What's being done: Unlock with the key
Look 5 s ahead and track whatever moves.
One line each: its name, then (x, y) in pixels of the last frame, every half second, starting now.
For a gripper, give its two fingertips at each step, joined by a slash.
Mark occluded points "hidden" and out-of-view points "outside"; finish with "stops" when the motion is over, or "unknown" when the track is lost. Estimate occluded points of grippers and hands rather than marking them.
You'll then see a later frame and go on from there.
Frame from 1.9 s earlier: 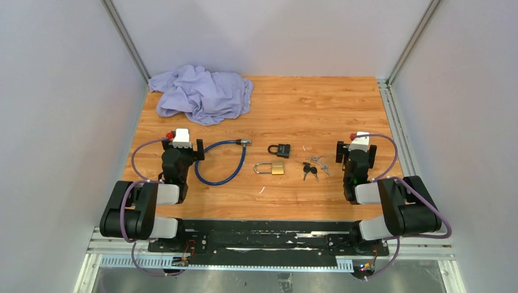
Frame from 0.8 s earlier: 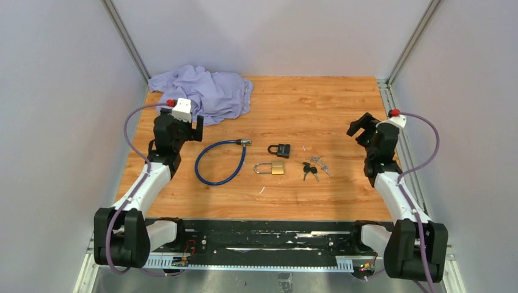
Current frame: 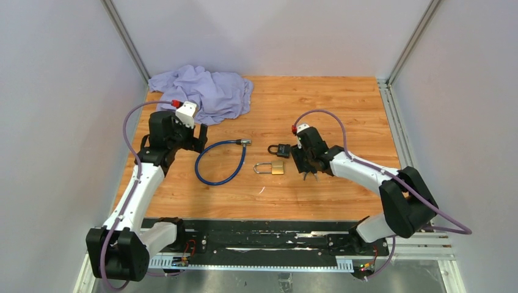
black-headed keys on a ring: (310, 171) (310, 171) (310, 171) (310, 171) (308, 172) (293, 163) (276, 169) (258, 176) (243, 182) stops
robot's left gripper: (185, 130)/(206, 138) (185, 132)/(207, 141) (185, 132)/(207, 141) (185, 130)/(207, 139) (187, 132)/(208, 142) (196, 135)/(213, 150) (219, 154)/(228, 172) (227, 162)/(231, 178) (232, 169)/(233, 176) (233, 170)/(234, 174) (234, 174)/(234, 174)
robot's right gripper: (300, 164)/(312, 159) (302, 163)/(311, 159) (301, 161)/(306, 158) (302, 164)/(308, 161) (304, 163)/(305, 163) (291, 160)/(292, 159) (259, 176)/(259, 175) (248, 182)/(248, 182) (240, 179)/(240, 179) stops

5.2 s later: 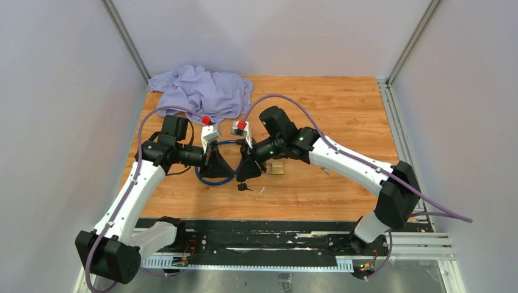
black-headed keys on a ring: (242, 182) (239, 168) (241, 169) (242, 170) (244, 170) (245, 170) (247, 169) (248, 167) (250, 165) (252, 162) (262, 155)
robot's left gripper: (234, 174)/(234, 174) (233, 164)/(233, 164) (231, 165)/(231, 166) (234, 171)/(234, 171) (234, 169)/(234, 169) (235, 168)/(235, 168) (236, 163)/(236, 164) (237, 162)/(237, 162) (239, 159)/(239, 159) (239, 154)/(238, 156) (234, 126)/(227, 145)
robot's right gripper: (237, 180)/(237, 176) (241, 158)/(243, 147) (244, 146)/(246, 139) (243, 155)/(241, 150) (240, 165)/(239, 163) (240, 166)/(240, 165) (243, 167)/(242, 166) (244, 155)/(243, 153) (245, 159)/(244, 159) (246, 158)/(246, 158) (258, 146)/(258, 146)

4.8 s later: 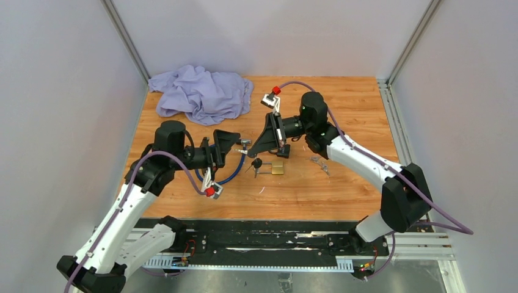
black-headed keys on a ring: (253, 159) (280, 145) (306, 152) (318, 153) (324, 153) (324, 152) (323, 153) (323, 152) (323, 151) (317, 150) (316, 150)
black padlock: (279, 151) (279, 151) (279, 151) (279, 151) (279, 151) (279, 151) (279, 152) (275, 151) (256, 129) (251, 147) (236, 156)
robot's left gripper: (240, 136)/(232, 148) (232, 120)/(235, 143) (257, 138)/(264, 154) (277, 139)/(278, 157) (281, 140)/(280, 157) (282, 144)/(281, 156) (285, 143)/(282, 160) (280, 146)/(278, 157) (261, 111)/(259, 127) (261, 145)/(255, 162) (241, 153)/(238, 166)
robot's right gripper: (250, 151)/(250, 152) (278, 138)/(279, 138) (309, 145)/(309, 145) (319, 149)/(320, 149) (322, 147)/(323, 147) (322, 146)/(323, 146) (322, 146)/(323, 146) (324, 144)/(324, 144) (321, 143)/(322, 143) (314, 142)/(315, 142) (314, 142)/(314, 142)

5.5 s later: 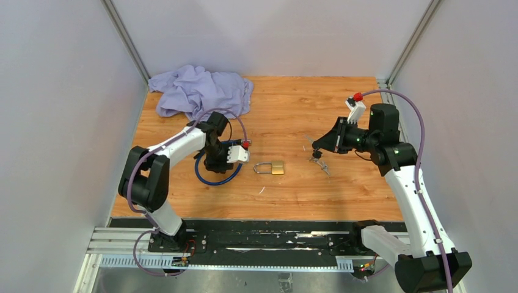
black padlock: (220, 165) (237, 169) (240, 166) (229, 168) stops
blue cable lock: (222, 162) (229, 165) (236, 165) stops
robot's left gripper: (220, 160)/(219, 171) (241, 165)/(239, 176) (244, 156)/(243, 167) (227, 163)/(227, 175) (227, 156)/(226, 177) (209, 114)/(218, 137) (216, 149)/(219, 170) (219, 166)/(219, 178) (220, 169)/(219, 179) (219, 173)/(219, 174) (220, 168)/(220, 169)

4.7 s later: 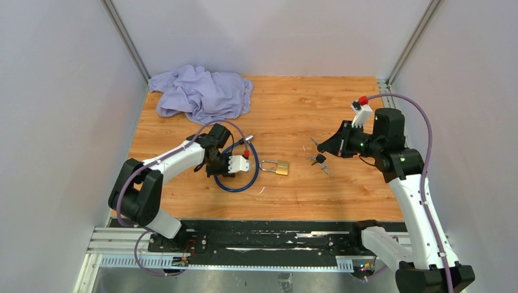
robot's left gripper: (219, 173)/(219, 174) (222, 166)/(222, 166) (221, 162)/(220, 172) (212, 160)/(209, 177) (213, 156)/(209, 170) (215, 160)/(214, 164) (215, 163)/(214, 166) (220, 158)/(219, 164) (227, 153)/(224, 165) (230, 139)/(226, 162) (222, 106)/(226, 130)

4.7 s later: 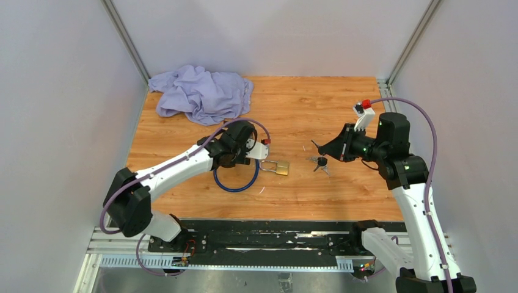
robot's left gripper: (230, 125)/(229, 149) (215, 94)/(224, 118) (230, 132)/(235, 155) (232, 145)/(234, 167) (229, 145)/(230, 166) (226, 152)/(226, 169) (227, 156)/(227, 168) (228, 155)/(227, 166) (226, 157)/(226, 165) (225, 157)/(224, 164) (236, 158)/(236, 164)

